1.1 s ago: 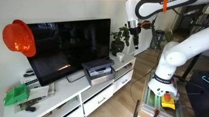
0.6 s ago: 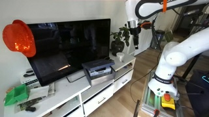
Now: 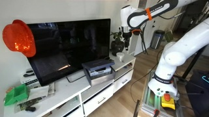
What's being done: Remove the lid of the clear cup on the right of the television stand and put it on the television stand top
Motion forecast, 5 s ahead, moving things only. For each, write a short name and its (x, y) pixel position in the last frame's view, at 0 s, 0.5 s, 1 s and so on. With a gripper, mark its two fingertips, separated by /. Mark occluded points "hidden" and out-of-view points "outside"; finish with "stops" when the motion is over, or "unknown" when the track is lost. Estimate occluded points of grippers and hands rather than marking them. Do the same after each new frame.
gripper: (128, 45)/(127, 50) (123, 50)/(122, 54) (122, 49)/(121, 54) (121, 51)/(120, 55) (122, 53)/(121, 58) (122, 53)/(120, 58) (122, 54)/(120, 58) (122, 54)/(121, 58) (121, 55)/(119, 58) (120, 56)/(119, 57) (119, 55)/(119, 56)

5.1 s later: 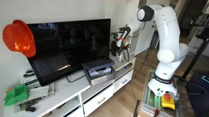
clear plastic lid: (119, 54) (119, 54) (119, 54) (119, 54) (120, 54) (121, 59) (119, 63) (118, 65) stops
gripper: (119, 55)/(119, 55) (119, 54)/(119, 54) (119, 55)/(119, 55) (119, 54)/(119, 54) (119, 54)/(119, 55) (122, 60)/(122, 60) (120, 64)/(120, 64) (118, 67)/(118, 67) (118, 67)/(118, 68) (117, 59)/(117, 62) (123, 48)/(121, 51)

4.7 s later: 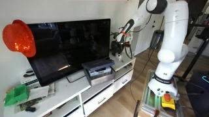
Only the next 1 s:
gripper: (119, 53)/(119, 56) (125, 46)/(122, 49) (126, 46)/(122, 48)

